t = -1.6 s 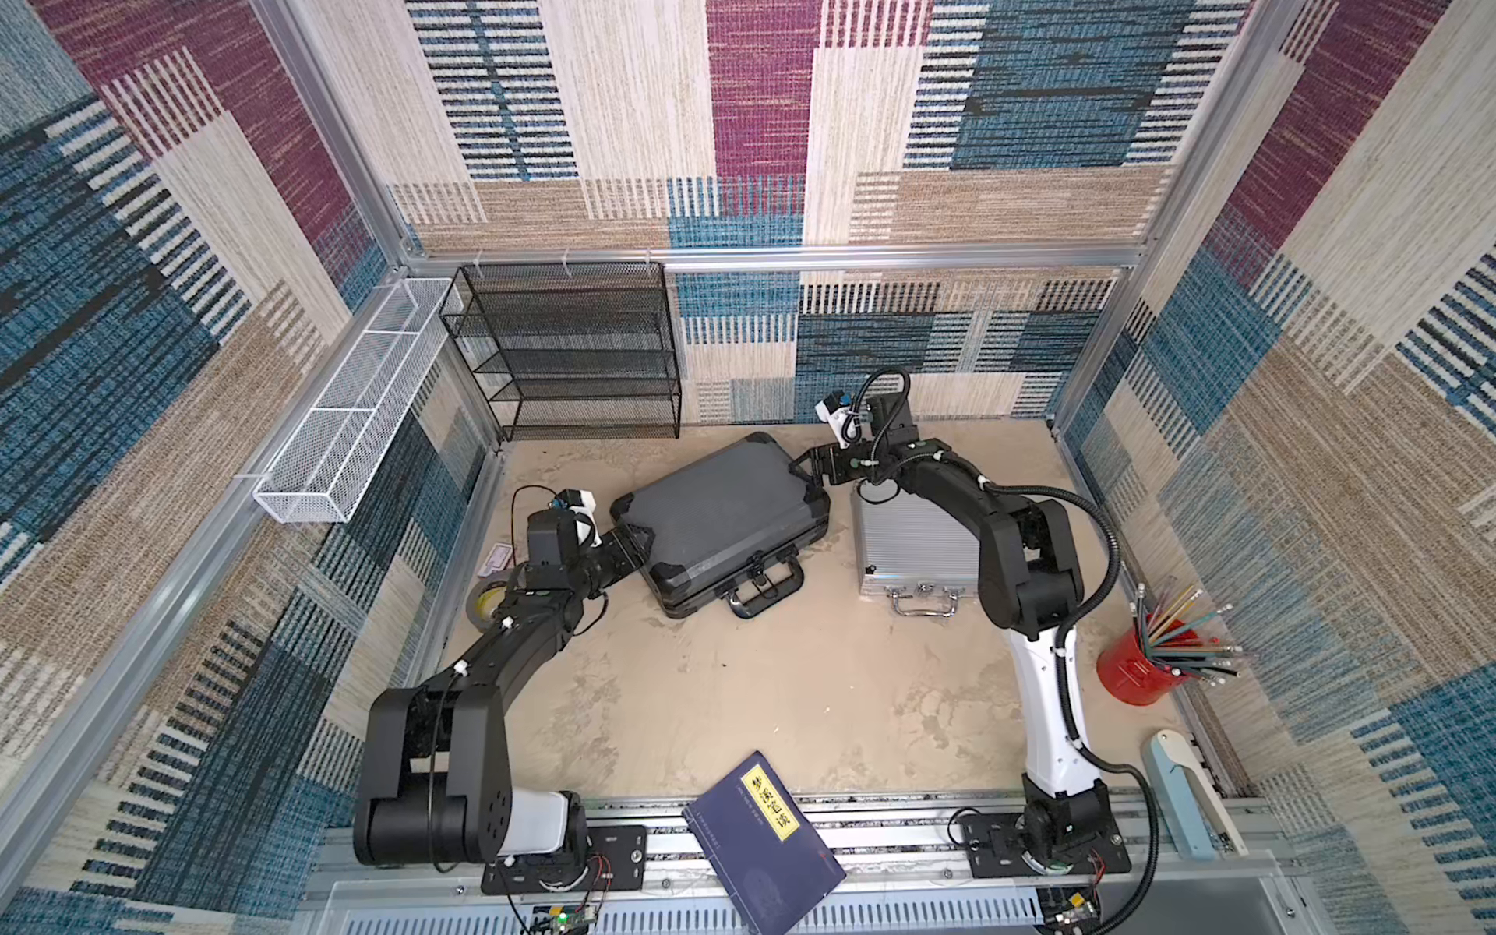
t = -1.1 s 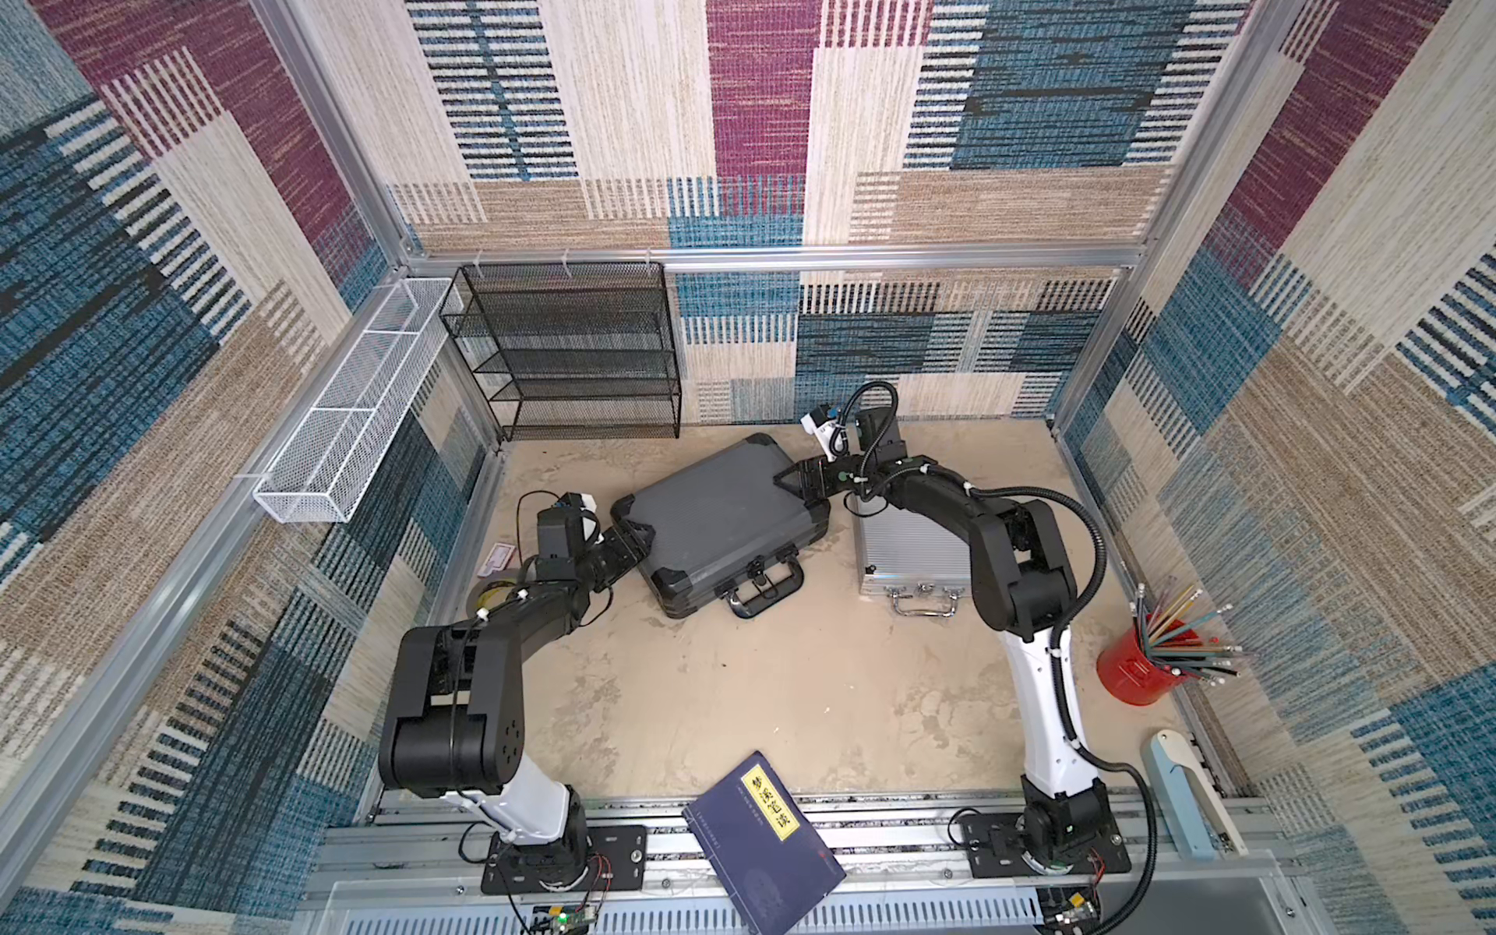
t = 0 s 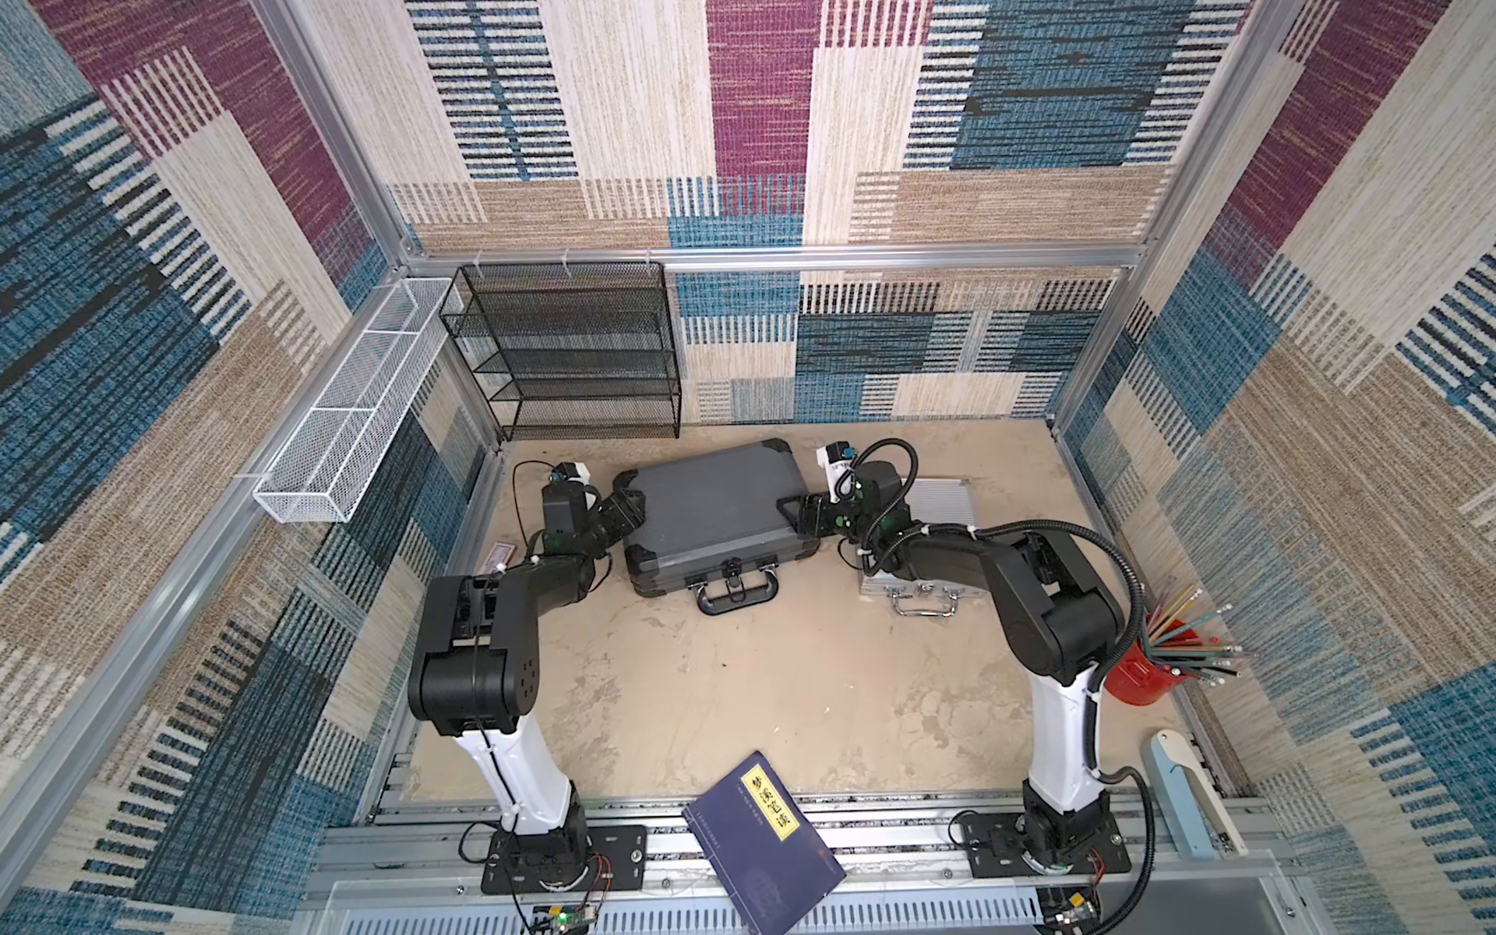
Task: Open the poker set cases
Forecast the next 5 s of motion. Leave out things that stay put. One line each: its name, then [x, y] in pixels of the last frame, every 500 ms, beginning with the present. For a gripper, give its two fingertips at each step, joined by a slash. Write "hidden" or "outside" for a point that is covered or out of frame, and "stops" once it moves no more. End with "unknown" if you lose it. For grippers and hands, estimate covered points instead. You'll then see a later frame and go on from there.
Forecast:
robot's left gripper: [624, 514]/[647, 497] [615, 522]/[642, 508] [609, 544]/[639, 528] [605, 559]/[637, 542] [590, 574]/[616, 560] [596, 604]/[619, 590] [610, 619]/[630, 603] [622, 608]/[638, 595] stops
robot's right gripper: [774, 510]/[802, 507] [770, 537]/[798, 536] [774, 553]/[805, 558] [772, 556]/[799, 565] [775, 535]/[795, 545] [779, 514]/[798, 524] [788, 549]/[811, 564] [786, 541]/[806, 558] [785, 530]/[801, 550] [784, 509]/[795, 529] [777, 445]/[784, 459]

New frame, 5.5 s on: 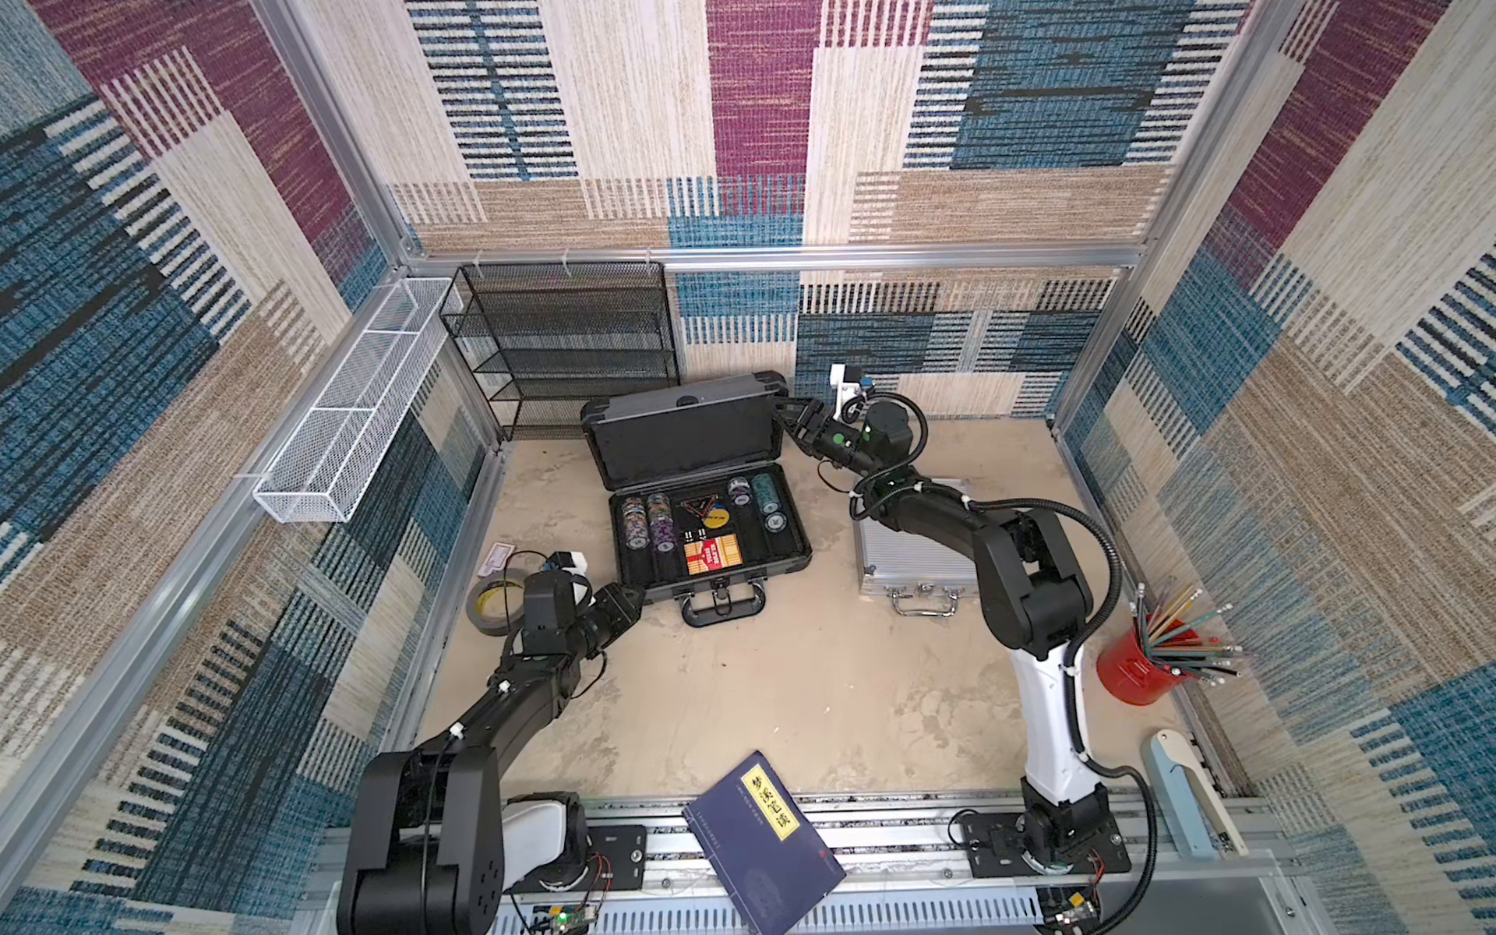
black poker case: [697, 496] [694, 484] [694, 484] [694, 484] [694, 484] [694, 484] [690, 486] [673, 491] [643, 491] [627, 489] [623, 492]
robot's left gripper: [629, 603]/[642, 591] [629, 604]/[643, 592] [600, 557]/[615, 545] [596, 564]/[612, 555] [603, 575]/[620, 565] [611, 570]/[620, 565] [611, 564]/[615, 561] [591, 562]/[595, 561] [559, 558]/[563, 557] [544, 552]/[547, 551] [538, 548]/[545, 547]
robot's right gripper: [768, 400]/[777, 412] [761, 387]/[772, 399] [779, 442]/[804, 443] [795, 502]/[819, 500] [791, 519]/[807, 517] [792, 530]/[799, 530] [788, 537]/[794, 537] [769, 544]/[775, 544] [736, 548]/[742, 549] [717, 547]/[723, 549] [713, 547]/[720, 549]

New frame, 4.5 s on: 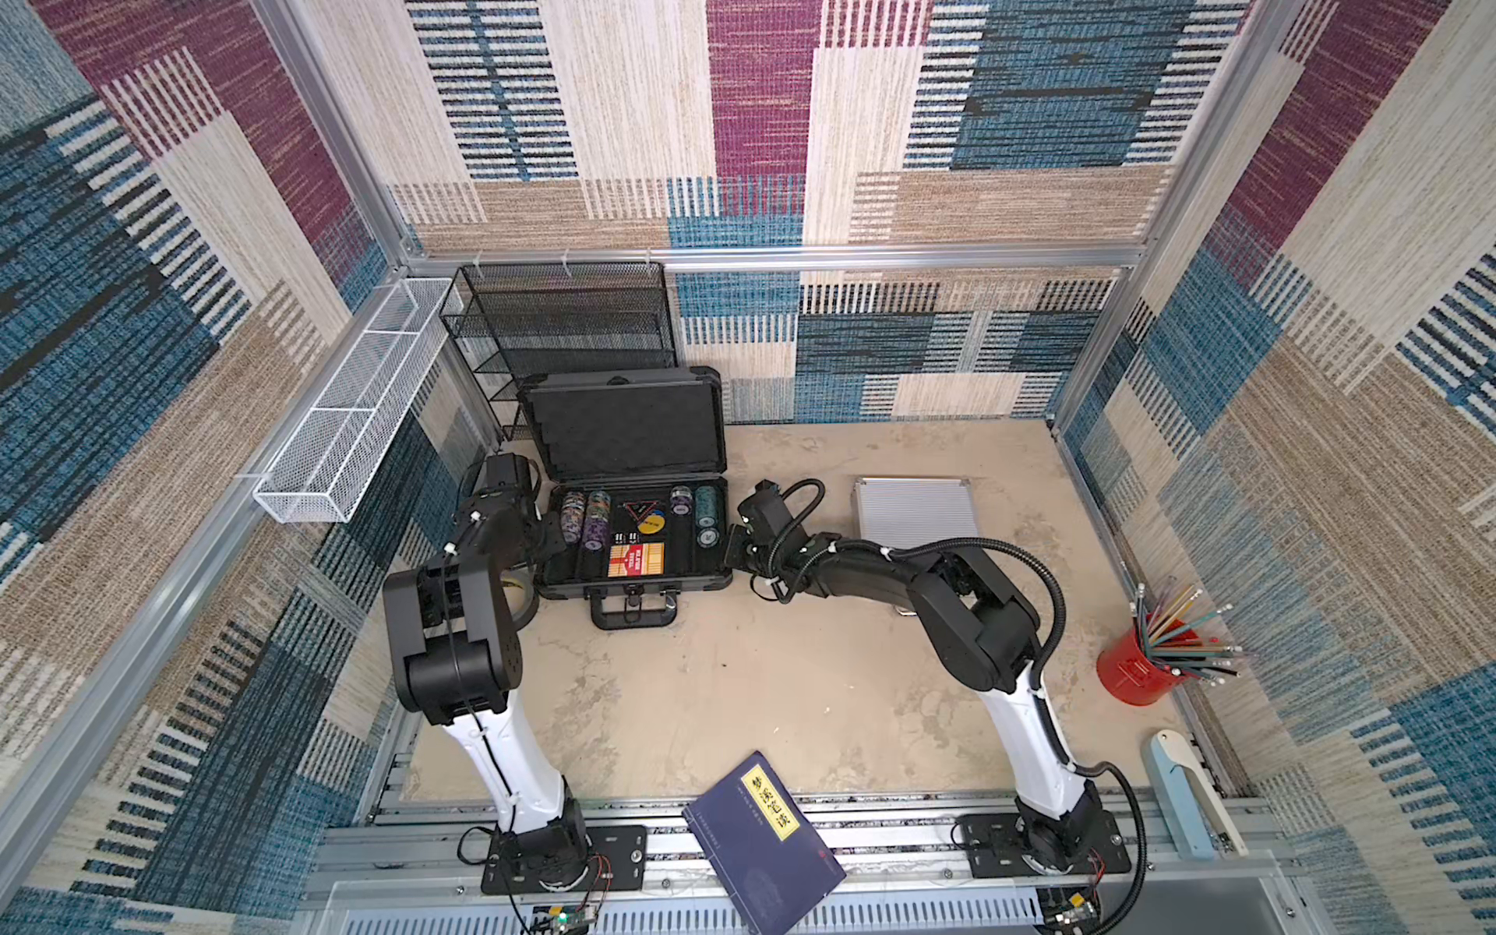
robot's left gripper: [544, 552]/[547, 551] [538, 548]/[545, 547] [537, 526]/[554, 520] [524, 497]/[542, 491] [524, 494]/[543, 489] [533, 513]/[551, 508] stops
robot's right gripper: [717, 547]/[723, 549] [713, 547]/[720, 549] [696, 548]/[706, 551] [697, 542]/[708, 545] [708, 540]/[720, 542] [709, 525]/[713, 526] [714, 509]/[715, 509] [722, 505]/[725, 505] [719, 494]/[743, 496] [707, 476]/[728, 476] [706, 462]/[720, 462]

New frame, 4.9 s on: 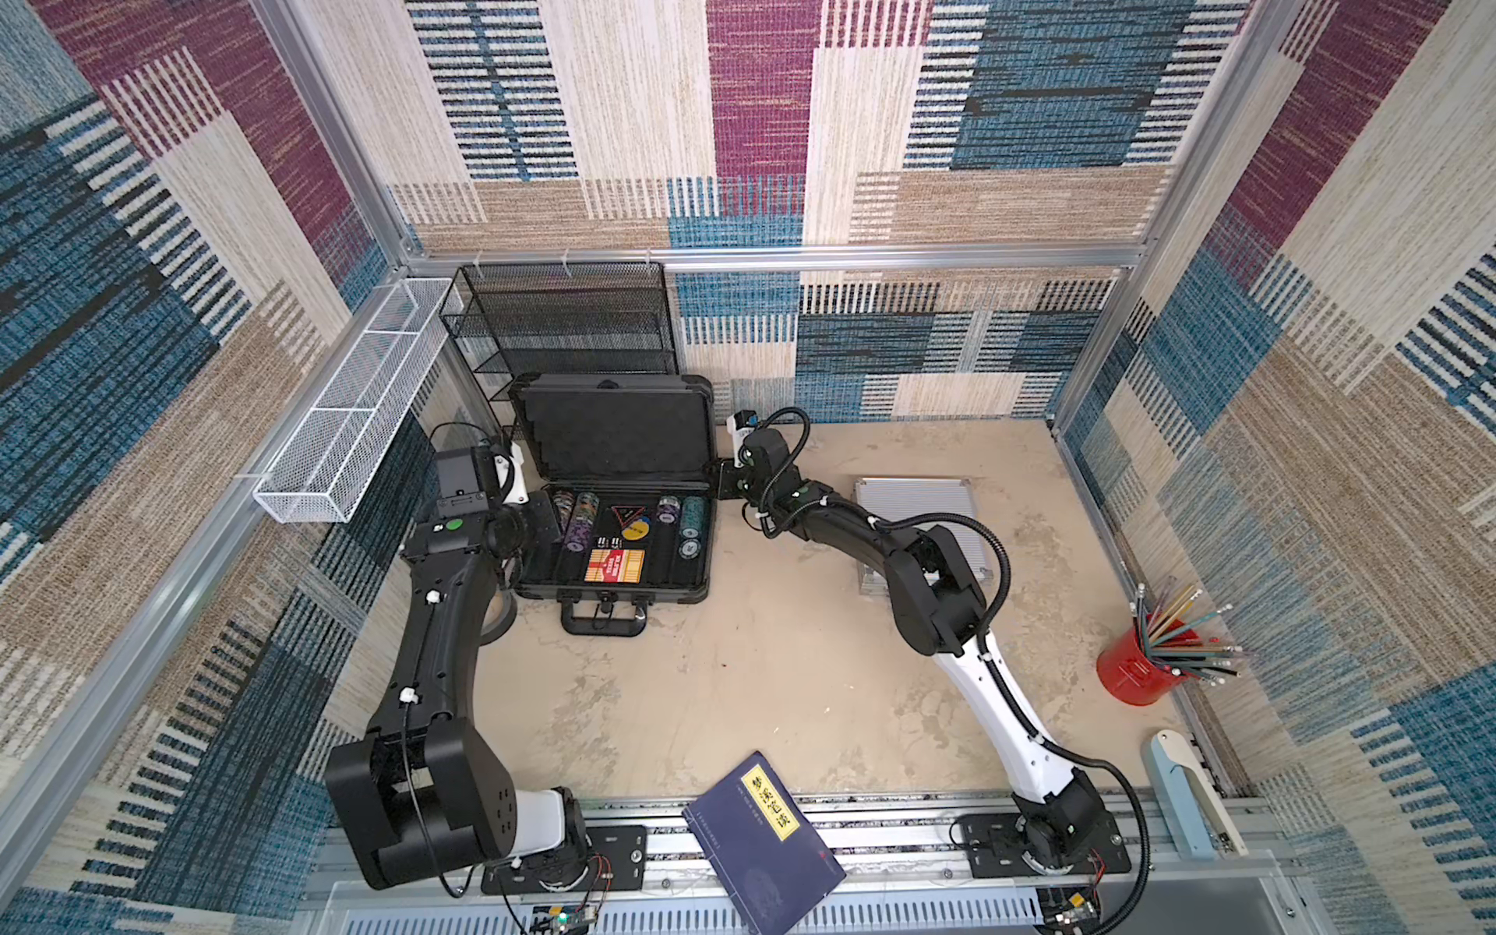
silver poker case: [919, 540] [919, 540] [919, 540] [919, 540] [919, 540] [919, 540] [919, 540] [904, 541] [880, 541] [856, 542] [854, 542]
robot's left gripper: [540, 517]/[557, 512] [541, 516]/[558, 511] [539, 510]/[557, 505] [642, 495]/[670, 496] [799, 496]/[826, 503] [835, 513]/[862, 516] [845, 531]/[872, 532] [831, 547]/[857, 546] [800, 549]/[825, 547] [789, 537]/[813, 535] [754, 506]/[782, 515]
robot's right gripper: [705, 465]/[720, 465] [706, 461]/[720, 461] [712, 452]/[738, 451] [827, 471]/[863, 472] [975, 499]/[1014, 518] [969, 504]/[1004, 523] [951, 521]/[981, 537] [919, 521]/[946, 530] [890, 524]/[913, 534] [894, 525]/[922, 539] [917, 548]/[947, 558]

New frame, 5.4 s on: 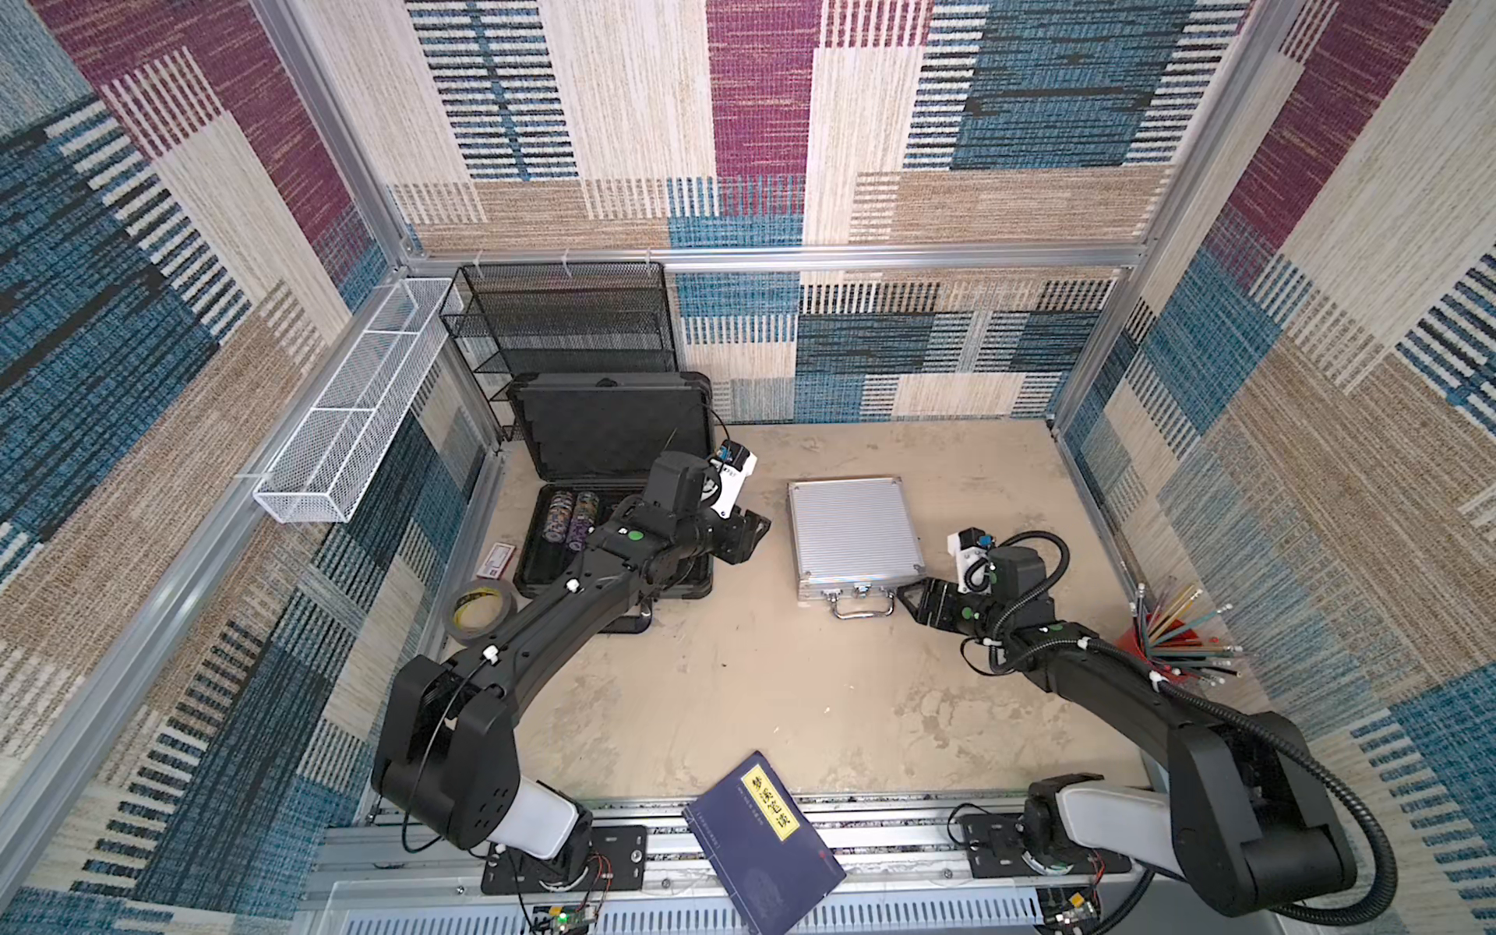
robot's left gripper: [740, 512]/[769, 525] [735, 523]/[762, 538] [733, 524]/[760, 539] [744, 528]/[770, 543] [794, 540]/[816, 560] [833, 580]/[850, 607] [833, 596]/[843, 624] [826, 583]/[837, 610] [800, 577]/[814, 603] [802, 580]/[817, 605] [834, 587]/[846, 614]
robot's right gripper: [897, 592]/[926, 599] [879, 602]/[904, 608] [868, 602]/[891, 608] [875, 604]/[888, 610] [881, 604]/[890, 609] [884, 605]/[889, 608] [880, 592]/[884, 594] [879, 600]/[892, 605] [867, 603]/[883, 608] stops

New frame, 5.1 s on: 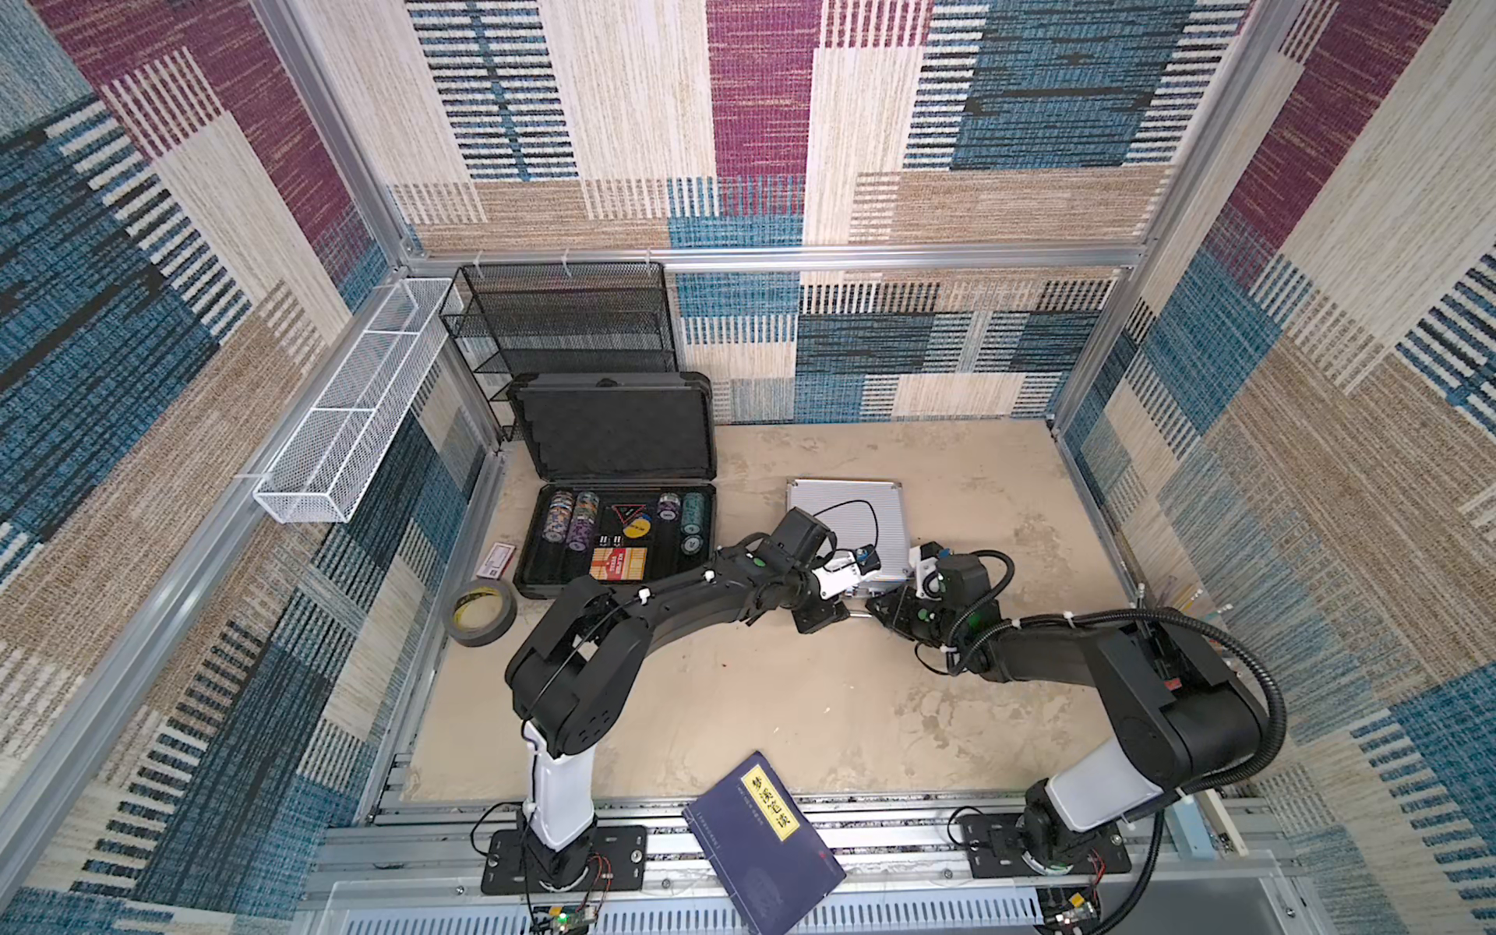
robot's left gripper: [836, 589]/[847, 616] [836, 603]/[842, 625] [840, 614]/[841, 620] [841, 613]/[843, 618] [860, 603]/[862, 607] [873, 587]/[876, 592] [881, 576]/[883, 580] stops
robot's right gripper: [868, 603]/[873, 606] [869, 600]/[874, 603] [871, 602]/[876, 604] [879, 597]/[891, 604] [900, 593]/[917, 604] [890, 599]/[903, 612] [895, 598]/[902, 612] [893, 593]/[894, 607] [889, 595]/[890, 611] [886, 585]/[886, 600] [884, 575]/[884, 588]

